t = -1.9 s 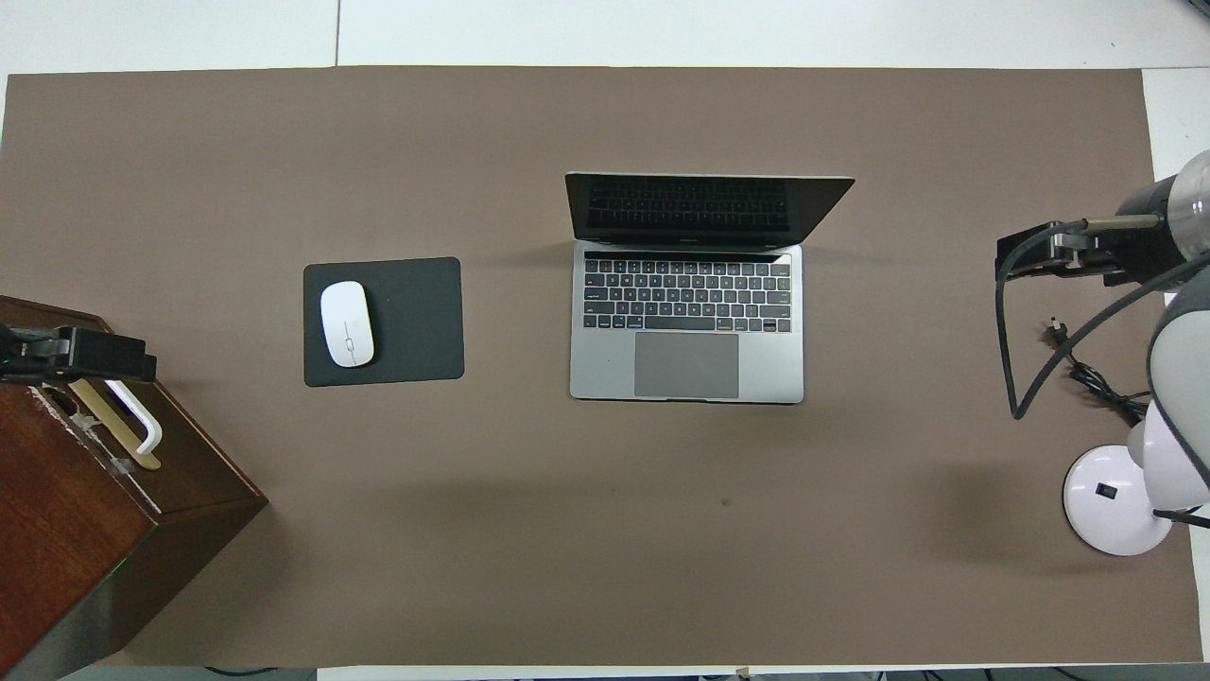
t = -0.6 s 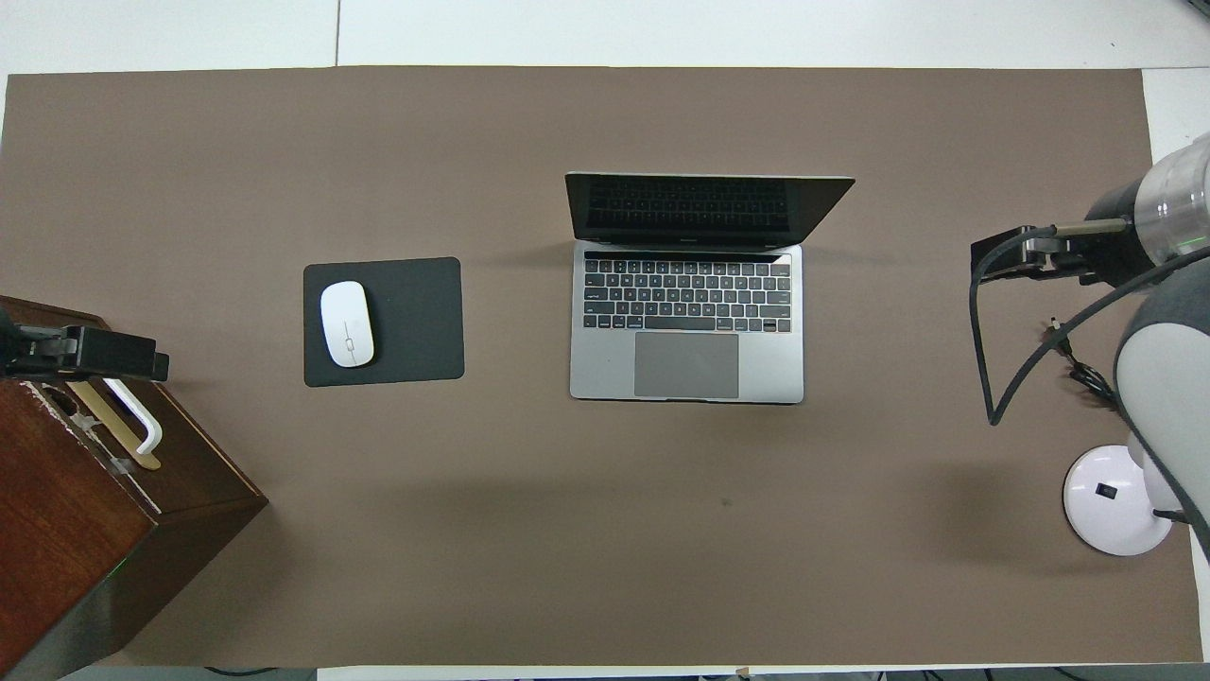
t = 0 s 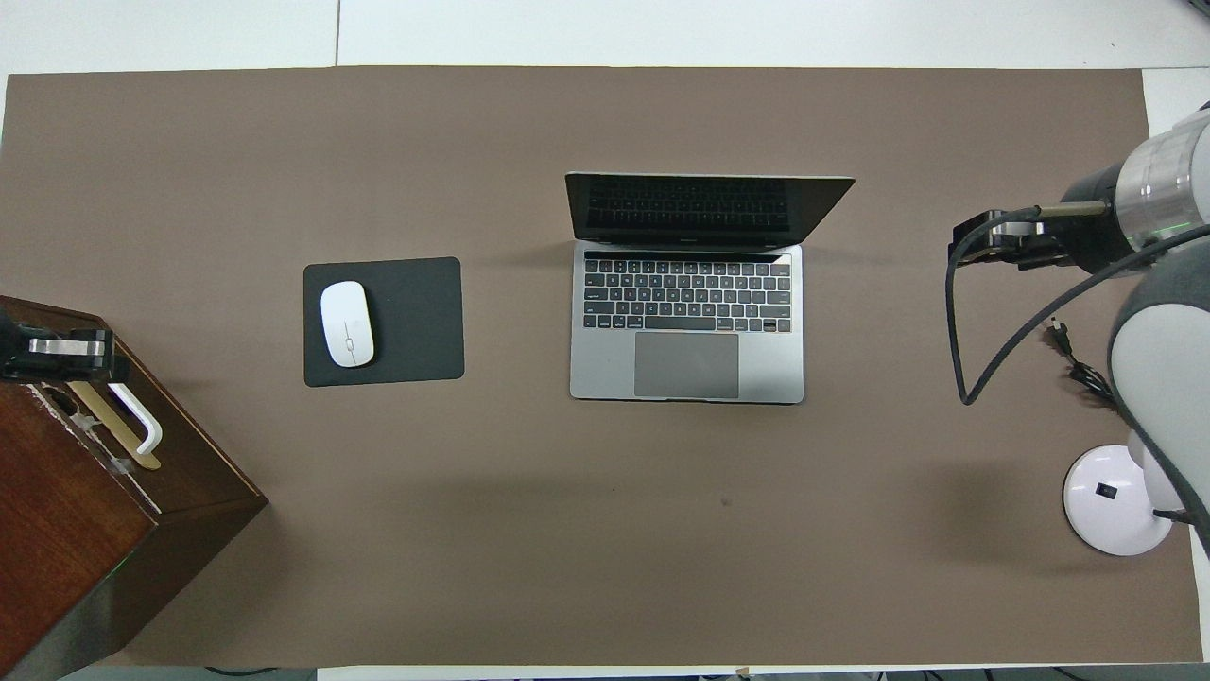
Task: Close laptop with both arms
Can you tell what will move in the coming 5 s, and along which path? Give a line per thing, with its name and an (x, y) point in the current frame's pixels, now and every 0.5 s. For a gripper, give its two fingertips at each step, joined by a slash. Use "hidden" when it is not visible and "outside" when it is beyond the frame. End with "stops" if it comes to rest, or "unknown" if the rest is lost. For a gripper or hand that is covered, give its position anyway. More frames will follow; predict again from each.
robot's left gripper: (119, 367)/(113, 368) (151, 321)/(150, 321) (258, 314)/(257, 314) (373, 332)/(372, 332) (489, 346)/(488, 346) (546, 344)/(545, 344) (566, 343)/(566, 343) (587, 349)/(586, 348) (596, 355)/(595, 355) stops
robot's right gripper: (1020, 258)/(953, 255) (956, 230)/(955, 230) (920, 183)/(919, 183) (855, 149)/(854, 149) (824, 118)/(824, 118) (784, 119)/(783, 118) (763, 124)/(762, 123) (761, 123)/(760, 123) (748, 131)/(747, 131) stops

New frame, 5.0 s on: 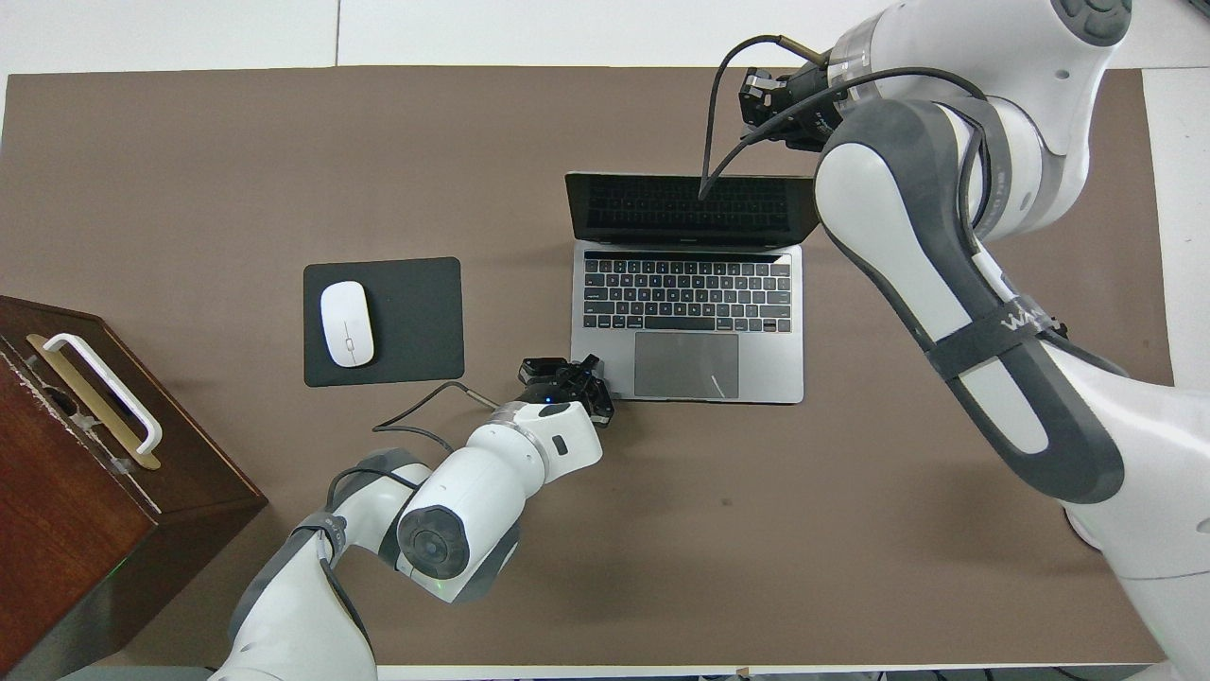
silver laptop: (696, 286) (696, 286) (696, 287) (694, 300) (692, 318) stops
robot's right gripper: (748, 132)/(748, 132) (747, 136)/(746, 136) (727, 161)/(727, 161) (715, 200)/(714, 200) (697, 248)/(696, 248) (705, 275)/(704, 275) (701, 288)/(701, 287) (698, 292)/(697, 292) (696, 301)/(696, 300) stops

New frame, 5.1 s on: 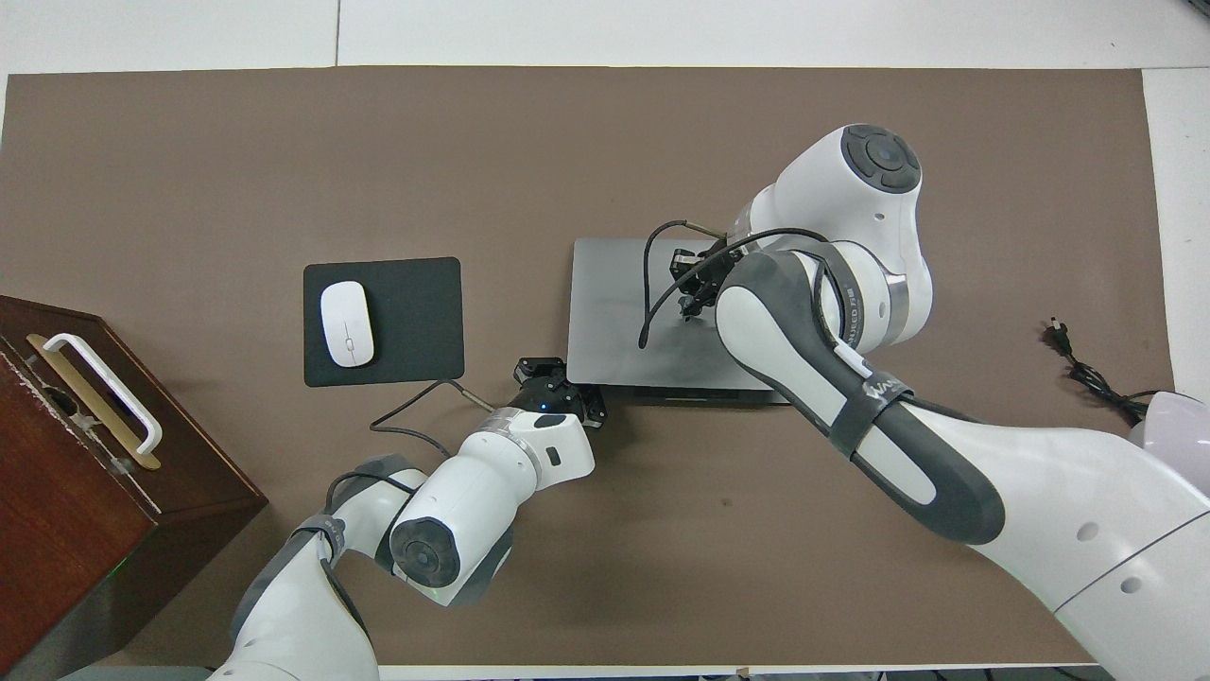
robot's left gripper: (590, 357)/(589, 357) (590, 357)/(589, 357) (590, 357)/(589, 357) (590, 357)/(589, 357) (590, 357)/(589, 356) (586, 358)/(586, 357) (571, 367)/(570, 367) (532, 395)/(531, 395) (483, 401)/(482, 401) (407, 390)/(406, 390) (359, 387)/(302, 366)
robot's right gripper: (691, 302)/(690, 302) (681, 304)/(681, 303) (684, 296)/(684, 296) (722, 278)/(722, 278) (851, 262)/(850, 262) (931, 278)/(886, 278) (992, 272)/(904, 274) (1024, 272)/(935, 273) (1039, 260)/(947, 260) (1057, 277)/(962, 277) (1069, 279)/(973, 278)

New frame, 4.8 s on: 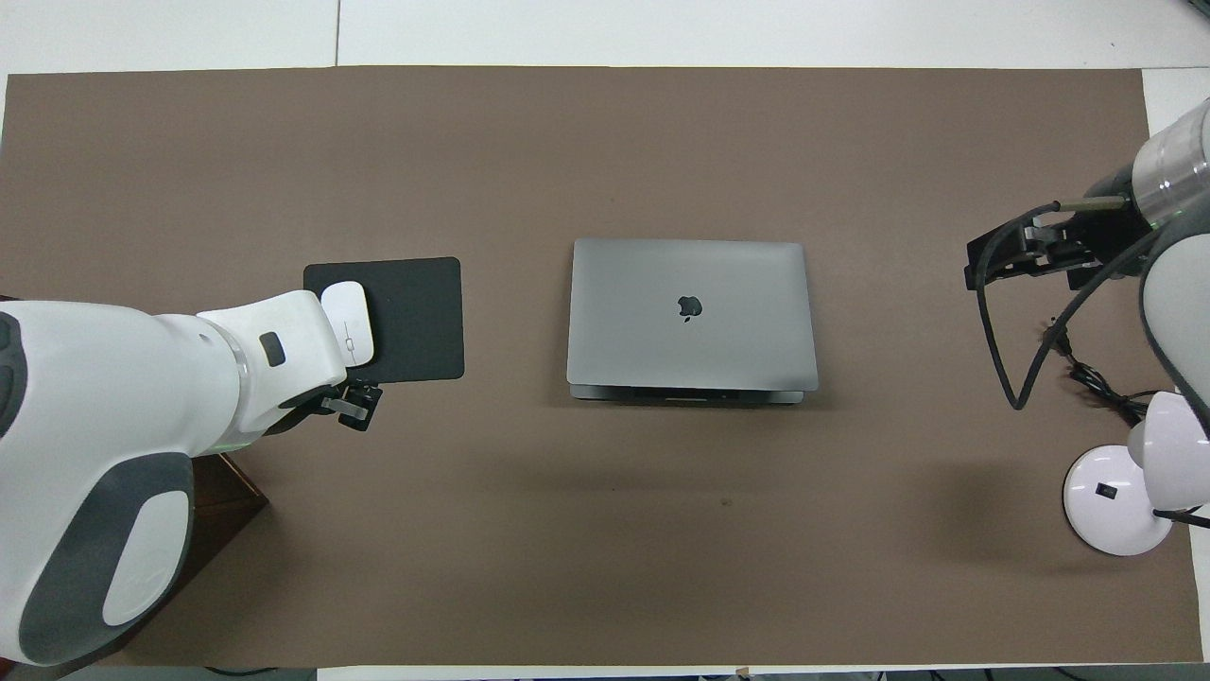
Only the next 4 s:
robot's left gripper: (368, 386)/(333, 372) (324, 391)/(241, 361) (234, 378)/(144, 357) (148, 361)/(50, 351) (116, 336)/(11, 328) (116, 339)/(11, 333) (106, 341)/(1, 337) stops
robot's right gripper: (1068, 278)/(973, 278) (1079, 283)/(981, 283) (1096, 280)/(997, 277) (1120, 264)/(1021, 258) (1118, 264)/(1018, 257) (1115, 263)/(1015, 258) (1114, 262)/(1015, 257) (1115, 259)/(1015, 254) (1126, 258)/(1026, 251)

